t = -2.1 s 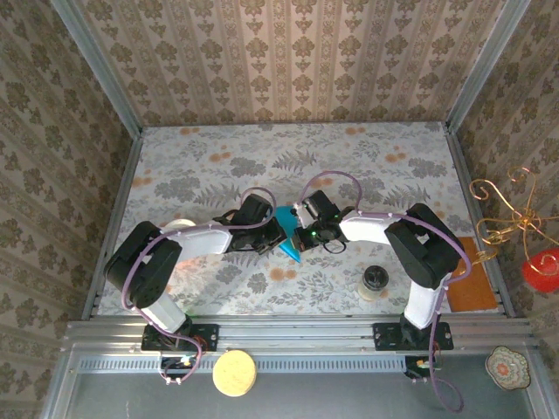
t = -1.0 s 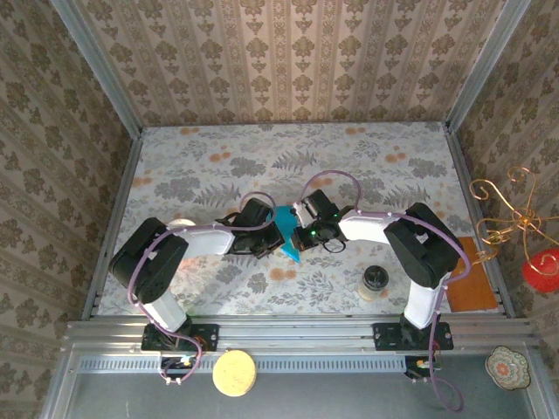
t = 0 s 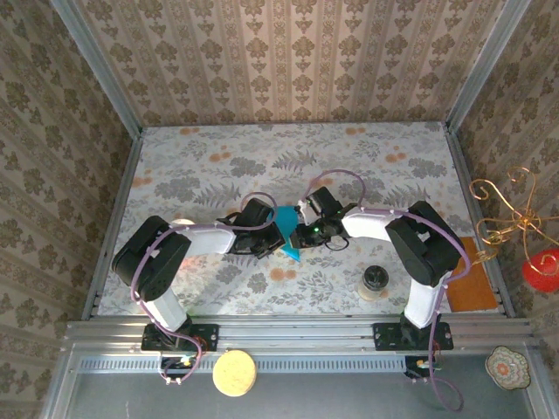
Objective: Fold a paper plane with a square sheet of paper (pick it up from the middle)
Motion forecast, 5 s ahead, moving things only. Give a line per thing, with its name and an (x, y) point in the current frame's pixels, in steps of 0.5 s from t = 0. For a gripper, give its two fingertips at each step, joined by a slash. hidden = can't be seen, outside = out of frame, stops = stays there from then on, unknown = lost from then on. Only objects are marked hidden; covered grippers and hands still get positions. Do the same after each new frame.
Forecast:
robot's left gripper: (281, 244)/(283, 243) (281, 244)/(283, 243) (282, 243)/(284, 241) (280, 237)/(282, 235) (274, 220)/(276, 218) (276, 220)/(278, 219) (276, 220)/(278, 219) (277, 215)/(281, 213) (282, 237)/(284, 236) stops
robot's right gripper: (293, 242)/(299, 241) (292, 242)/(298, 241) (293, 242)/(297, 241) (295, 241)/(295, 241) (295, 241)/(296, 241) (295, 240)/(296, 240) (296, 240)/(296, 240) (295, 240)/(296, 240) (295, 240)/(295, 239) (295, 239)/(295, 239) (296, 229)/(302, 229)

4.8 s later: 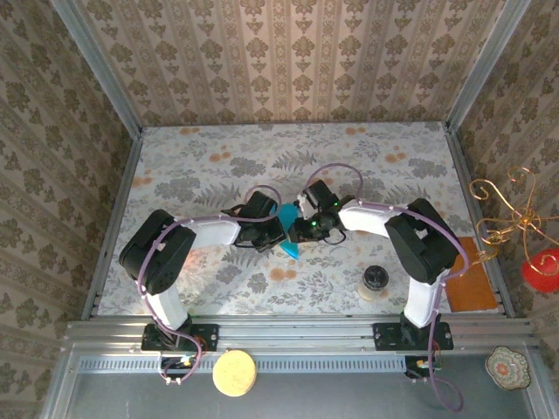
robot's right gripper: (293, 237)/(300, 236) (293, 240)/(293, 240) (290, 252)/(290, 252) (290, 251)/(290, 251) (289, 249)/(289, 249) (293, 253)/(293, 252) (305, 260)/(306, 260) (298, 252)/(299, 252) stops

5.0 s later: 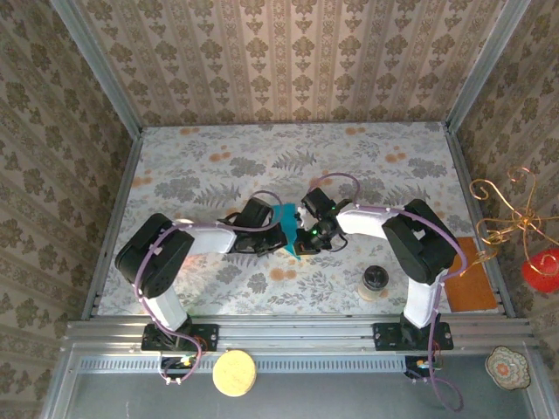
teal folded paper: (284, 226) (279, 223) (282, 224) (284, 224) (285, 224) (285, 223) (284, 223) (278, 220) (272, 218) (268, 217) (267, 217)
robot's left gripper: (285, 242)/(285, 242) (263, 228)/(263, 228) (250, 215)/(254, 213) (260, 233)/(270, 225) (271, 234)/(277, 228) (275, 229)/(279, 224) (280, 225)/(283, 222) (279, 226)/(280, 226) (267, 220)/(268, 220) stops
robot's right gripper: (299, 253)/(300, 253) (298, 250)/(299, 250) (296, 244)/(302, 244) (290, 235)/(299, 236) (291, 234)/(300, 235) (292, 233)/(300, 235) (292, 233)/(300, 235) (292, 228)/(305, 229) (286, 235)/(299, 228) (278, 238)/(288, 230) (277, 232)/(285, 226)

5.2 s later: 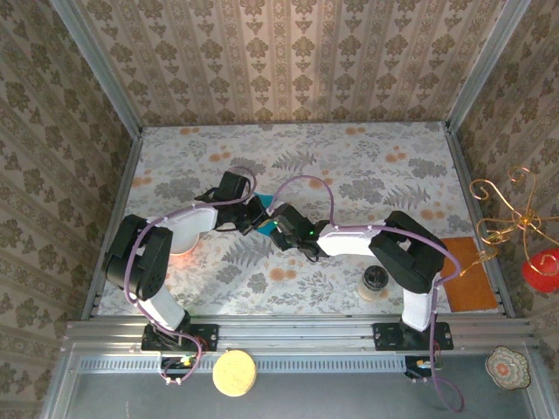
robot's left gripper: (268, 219)/(269, 219) (268, 220)/(268, 220) (254, 219)/(259, 214) (234, 217)/(240, 210) (244, 234)/(250, 227) (259, 232)/(266, 225) (262, 229)/(271, 222) (263, 228)/(275, 221) (261, 232)/(275, 224) (261, 232)/(276, 224) (263, 212)/(274, 205)

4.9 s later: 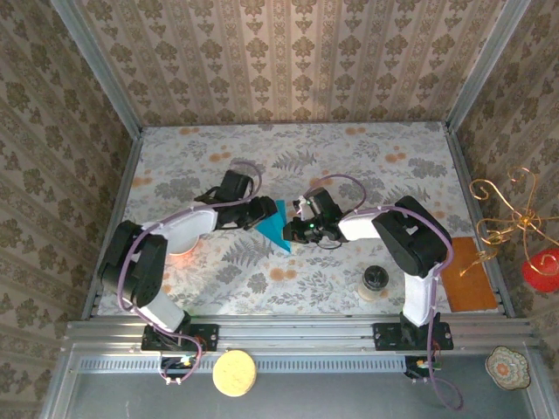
robot's left gripper: (261, 219)/(274, 211) (270, 216)/(276, 211) (263, 228)/(277, 222) (265, 230)/(282, 224) (266, 230)/(281, 224) (270, 231)/(281, 226) (270, 233)/(281, 227) (271, 233)/(284, 226) (269, 234)/(283, 226) (263, 228)/(275, 221) (276, 223)/(281, 219)
robot's right gripper: (284, 235)/(286, 235) (284, 235)/(286, 235) (283, 236)/(287, 236) (289, 235)/(296, 236) (291, 241)/(299, 242) (284, 237)/(292, 237) (287, 238)/(293, 238) (287, 239)/(293, 238) (289, 238)/(291, 238) (289, 238)/(290, 238) (287, 241)/(288, 241)

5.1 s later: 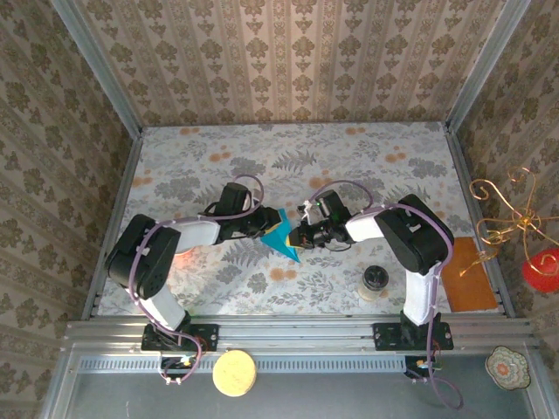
robot's right gripper: (287, 242)/(288, 242) (287, 243)/(288, 243) (287, 243)/(288, 244) (286, 242)/(289, 243) (291, 244)/(297, 245) (293, 247)/(300, 249) stops

